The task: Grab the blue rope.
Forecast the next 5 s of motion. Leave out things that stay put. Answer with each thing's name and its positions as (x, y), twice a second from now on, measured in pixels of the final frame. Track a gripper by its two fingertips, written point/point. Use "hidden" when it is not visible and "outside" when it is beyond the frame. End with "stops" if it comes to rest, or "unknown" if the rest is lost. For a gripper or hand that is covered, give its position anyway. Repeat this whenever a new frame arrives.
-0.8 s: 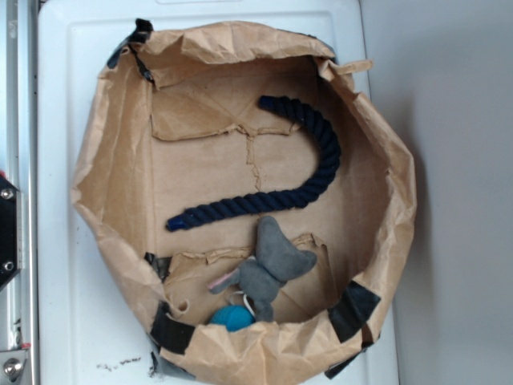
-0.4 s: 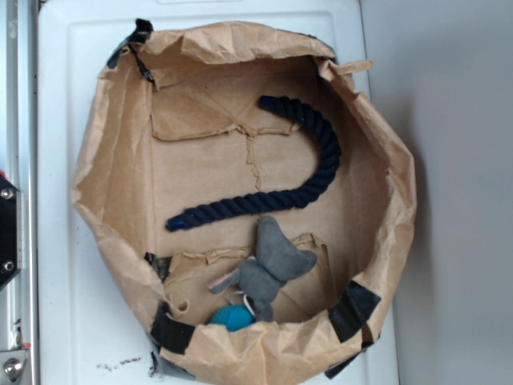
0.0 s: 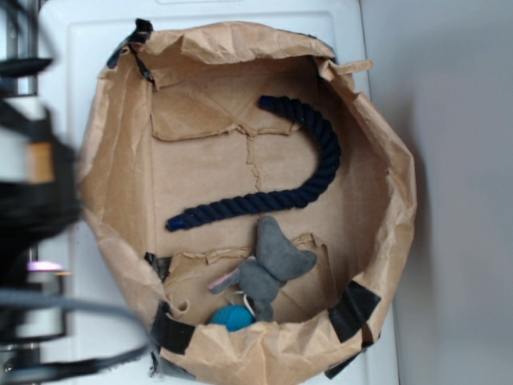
dark blue rope: (284, 174) (284, 174) (284, 174) (284, 174) (284, 174) (284, 174) (284, 174) (284, 174) (284, 174) (287, 176) (296, 176)
teal ball: (232, 321) (232, 321) (232, 321) (232, 321) (232, 321) (231, 322) (228, 324) (231, 321) (228, 320) (226, 316) (224, 313)
black robot gripper: outside (233, 227)/(229, 147) (277, 217)/(274, 138) (276, 218)/(273, 140) (272, 227)/(267, 150) (281, 232)/(274, 156) (297, 234)/(290, 159) (314, 233)/(310, 159) (316, 235)/(290, 168) (314, 236)/(277, 174) (312, 225)/(288, 185)

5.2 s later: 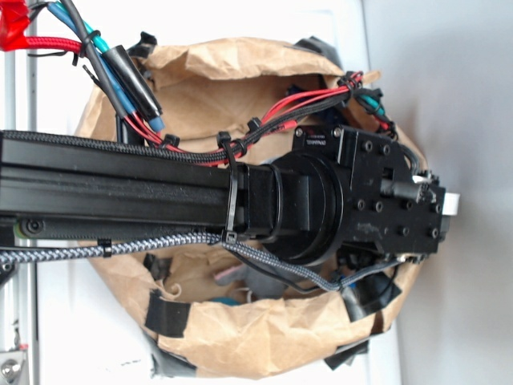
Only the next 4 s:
grey plush elephant: (274, 262) (270, 270) (269, 271) (269, 271) (269, 271) (268, 274) (265, 278) stops
black robot gripper: (311, 213)/(299, 194) (320, 214)/(311, 178) (309, 215)/(301, 140) (297, 221)/(306, 147) (302, 233)/(315, 161) (306, 236)/(322, 167) (309, 233)/(328, 167) (323, 217)/(331, 187) (315, 236)/(333, 176)

